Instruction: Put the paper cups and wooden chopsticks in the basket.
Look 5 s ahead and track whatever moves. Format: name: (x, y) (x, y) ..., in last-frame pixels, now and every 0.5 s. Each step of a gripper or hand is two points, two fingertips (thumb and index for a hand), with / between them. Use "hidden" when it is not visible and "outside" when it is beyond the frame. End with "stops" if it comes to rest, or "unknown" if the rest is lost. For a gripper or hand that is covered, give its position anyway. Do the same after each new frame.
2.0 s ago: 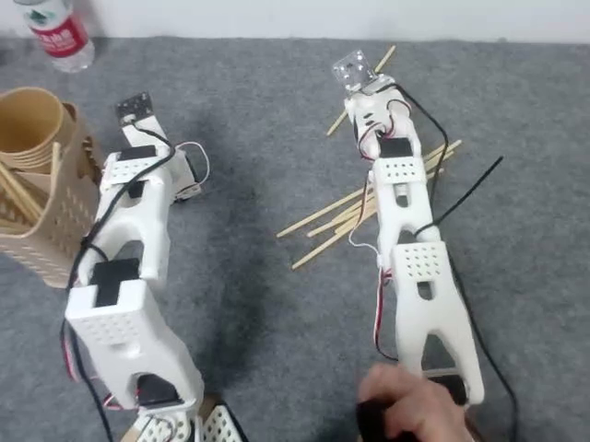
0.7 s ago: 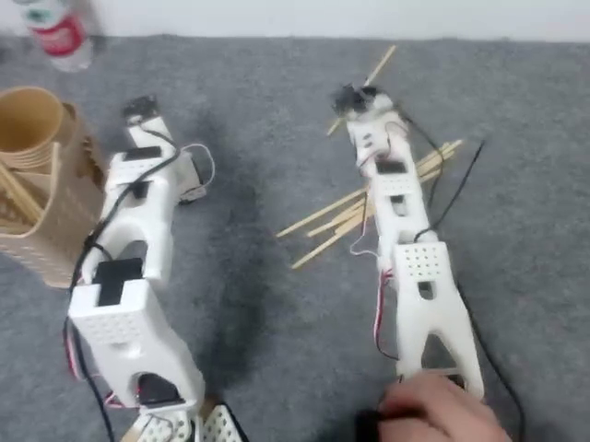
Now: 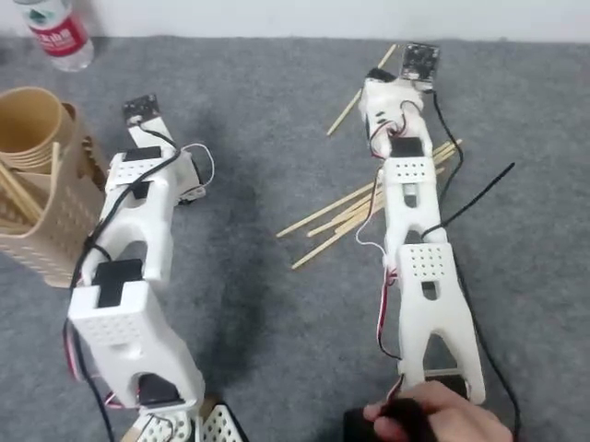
wooden chopstick: (361, 90) (361, 90) (361, 94) (365, 117) (367, 124) (367, 124) (377, 146) (409, 177) (417, 183) stops
wooden chopstick: (362, 191) (362, 191) (362, 191) (362, 191) (376, 192) (380, 192) (380, 192) (380, 198) stops
wooden chopstick: (384, 189) (384, 189) (384, 189) (384, 189) (393, 196) (395, 198) stops
wooden chopstick: (395, 192) (395, 192) (395, 192) (395, 192) (400, 196) (402, 197) stops
right gripper: (371, 77)/(382, 72) (354, 92)/(369, 87) (351, 102)/(365, 96) (367, 134)/(384, 128) (406, 141)/(423, 135) (371, 122)/(386, 115) (368, 146)/(383, 139) (410, 172)/(425, 165) (421, 163)/(439, 155) (423, 168)/(438, 151) (424, 207)/(426, 170)
human hand: (378, 427)/(367, 411) (343, 436)/(339, 420) outside outside outside (396, 440)/(413, 425) outside outside outside outside outside

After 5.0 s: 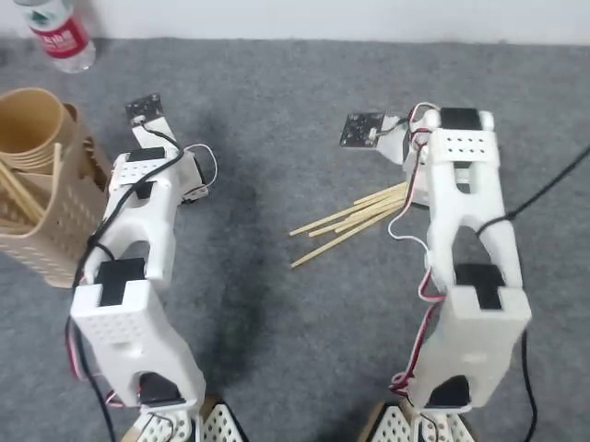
beige plastic basket: (53, 198) (53, 198) (53, 198) (53, 198) (53, 198) (53, 198) (53, 198) (53, 198) (68, 197) (55, 198) (57, 197)
stack of brown paper cups: (31, 134) (31, 134) (31, 134) (31, 134) (31, 134) (31, 134) (31, 134) (31, 134) (61, 133) (31, 134) (35, 133)
wooden chopstick: (417, 183) (419, 177) (415, 185) (435, 203) (435, 204) (392, 214) (391, 223) (391, 230) stops
wooden chopstick: (380, 199) (380, 199) (389, 194) (383, 206) (376, 206) (361, 230) stops
wooden chopstick: (368, 218) (368, 218) (369, 216) (371, 223) (371, 223) (371, 237) (371, 237) (373, 243) stops
wooden chopstick: (396, 200) (396, 200) (396, 198) (396, 208) (395, 212) (392, 229) (392, 230) (378, 251) stops
wooden chopstick: (404, 200) (404, 200) (410, 196) (413, 204) (410, 204) (410, 227) (410, 227) (411, 239) stops
bunch of wooden chopsticks: (28, 204) (28, 204) (28, 204) (28, 204) (28, 204) (28, 204) (28, 204) (28, 204) (53, 201) (28, 204) (31, 204)
left gripper: (171, 204)/(187, 199) (171, 204)/(187, 199) (171, 203)/(187, 198) (171, 203)/(187, 198) (171, 203)/(187, 198) (173, 195)/(190, 192) outside outside (0, 189)/(4, 169) outside (11, 201)/(22, 193)
right gripper: (424, 207)/(426, 170) (409, 210)/(407, 175) (411, 204)/(410, 184) (415, 217)/(415, 197) (408, 219)/(408, 198) (396, 239)/(398, 210) (402, 237)/(402, 211) (411, 234)/(411, 210) (411, 234)/(411, 210) (402, 235)/(402, 210) (403, 235)/(403, 210)

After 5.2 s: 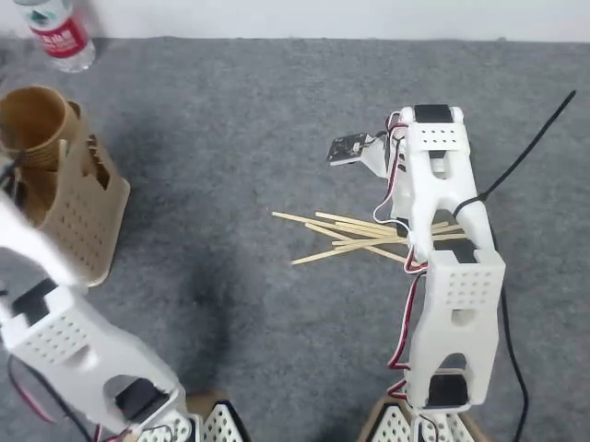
beige plastic basket: (58, 197) (118, 161) (225, 147) (248, 163) (242, 164) (230, 163) stops
stack of brown paper cups: (37, 133) (137, 104) (276, 95) (292, 95) (275, 97) (242, 92) stops
wooden chopstick: (391, 230) (391, 230) (391, 230) (391, 230) (391, 230) (391, 230) (391, 230) (391, 230) (394, 232) (397, 233) (412, 231)
wooden chopstick: (378, 251) (378, 251) (378, 251) (378, 251) (378, 251) (378, 251) (378, 251) (379, 250) (382, 245) (385, 241) (395, 231)
bunch of wooden chopsticks: (32, 204) (109, 171) (238, 157) (258, 163) (247, 161) (212, 158) stops
left gripper: (11, 201)/(22, 193) (82, 154)/(93, 152) (190, 135)/(199, 136) (213, 137)/(227, 138) (192, 129)/(229, 126) (47, 123)/(76, 109) (25, 245)/(53, 236) (111, 301)/(129, 294) (121, 299)/(139, 290) (131, 296)/(149, 286) (136, 295)/(155, 284)
right gripper: (404, 235)/(404, 210) (404, 235)/(404, 210) (404, 235)/(404, 210) (404, 235)/(404, 210) (404, 235)/(404, 210) (399, 214)/(401, 182) (380, 242)/(384, 203) (383, 250)/(386, 213) (387, 249)/(390, 219) (392, 248)/(394, 225) (395, 241)/(397, 225)

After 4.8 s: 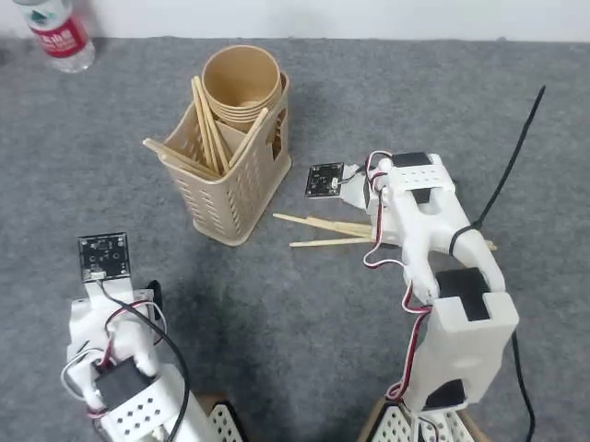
wooden chopstick: (398, 234) (398, 218) stops
wooden chopstick: (363, 233) (363, 227) (363, 226) (363, 226) (363, 226) (363, 226) (364, 227) (364, 206) (345, 151) (304, 96) (267, 74)
wooden chopstick: (376, 240) (380, 215) (373, 204) (368, 220) (363, 235) (358, 250) stops
wooden chopstick: (387, 238) (404, 215) (395, 208) (390, 220) (385, 231) (380, 243) (382, 240) (378, 215) (360, 196) (333, 238) (323, 255)
wooden chopstick: (415, 238) (426, 215) (419, 214) stops
right gripper: (395, 247)/(396, 228) (396, 223)/(398, 208) (383, 214)/(387, 200) (383, 228)/(387, 208) (383, 242)/(387, 216) (383, 256)/(387, 225) (385, 249)/(387, 228) (388, 224)/(390, 210) (367, 168)/(372, 158) (306, 108)/(317, 100) (263, 87)/(276, 80)

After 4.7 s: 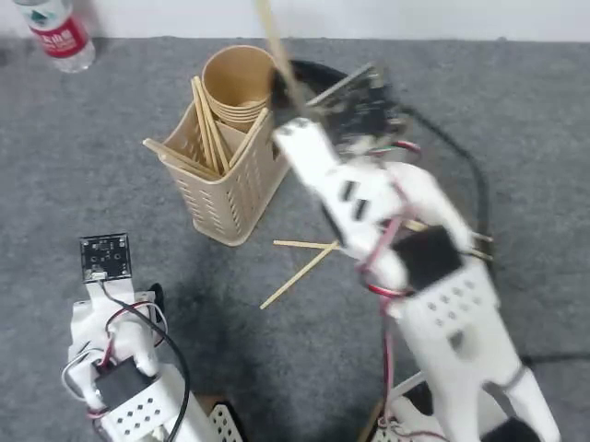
beige plastic basket: (230, 163) (230, 163) (230, 163) (230, 163) (230, 163) (230, 163) (230, 163) (230, 163) (220, 155) (172, 127) (153, 136)
stack of brown paper cups: (242, 92) (242, 92) (242, 92) (242, 92) (242, 92) (242, 92) (242, 92) (242, 92) (226, 86) (160, 66) (135, 81)
wooden chopstick: (288, 74) (254, 74) (220, 74) (207, 89) (209, 113) (210, 138) (210, 138) (210, 138) (198, 130) (143, 105) (127, 136)
wooden chopstick: (355, 249) (355, 249) (355, 249) (355, 249) (355, 249) (355, 249) (345, 255) (330, 237) (306, 186) (282, 169) (268, 220)
wooden chopstick: (323, 255) (323, 255) (323, 255) (323, 255) (323, 255) (323, 255) (328, 256) (324, 235) (295, 168) (247, 84) (288, 125)
bunch of wooden chopsticks: (212, 158) (212, 158) (212, 158) (212, 158) (212, 158) (212, 158) (212, 158) (212, 158) (199, 151) (141, 125) (114, 147)
right gripper: (282, 85)/(295, 77) (250, 88)/(263, 81) (218, 91)/(230, 85) (238, 132)/(248, 120) (292, 200)/(298, 176) (347, 267)/(348, 232) (347, 265)/(348, 245) (344, 242)/(345, 231) (319, 180)/(323, 169) (255, 107)/(266, 98) (299, 150)/(308, 141)

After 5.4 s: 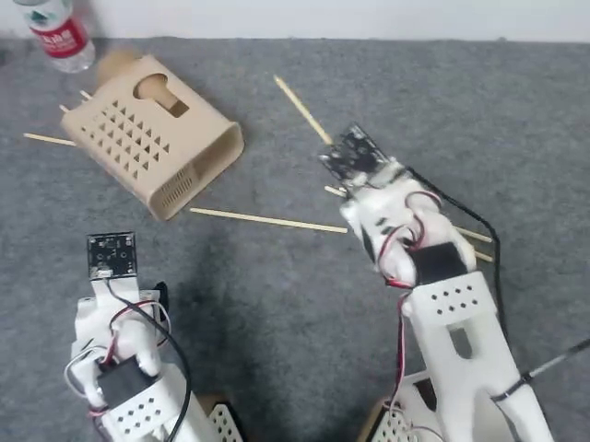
beige plastic basket: (153, 136) (153, 136) (153, 136) (153, 136) (153, 136) (153, 136) (163, 138) (181, 140) (198, 143) (230, 143) (230, 143)
stack of brown paper cups: (135, 81) (135, 81) (135, 81) (135, 81) (135, 81) (135, 81) (141, 84) (153, 88) (164, 92) (192, 94) (192, 94)
wooden chopstick: (127, 136) (127, 136) (127, 136) (127, 136) (127, 136) (127, 136) (134, 140) (144, 145) (155, 151) (177, 154) (177, 154)
wooden chopstick: (268, 220) (268, 220) (268, 220) (268, 220) (268, 220) (268, 220) (276, 222) (288, 224) (301, 227) (337, 228) (337, 228)
wooden chopstick: (339, 154) (354, 177) (369, 200) (383, 224) (383, 224) (383, 224) (385, 224) stops
bunch of wooden chopsticks: (114, 147) (114, 147) (114, 147) (114, 147) (114, 147) (114, 147) (122, 149) (135, 153) (147, 157) (170, 158) (170, 158)
left gripper: (142, 295)/(161, 284) (115, 235)/(135, 222) (87, 175)/(109, 161) (60, 115)/(83, 99) (51, 109)/(71, 98) (42, 102)/(60, 96) (59, 105)/(75, 102) (93, 113)/(108, 113) (127, 122)/(140, 123) (143, 111)/(157, 114) (76, 85)/(92, 83)
right gripper: (345, 173)/(355, 166) (359, 195)/(380, 184) (373, 216)/(406, 203) (387, 238)/(431, 222) (386, 239)/(430, 223) (384, 241)/(428, 223) (383, 241)/(426, 224) stops

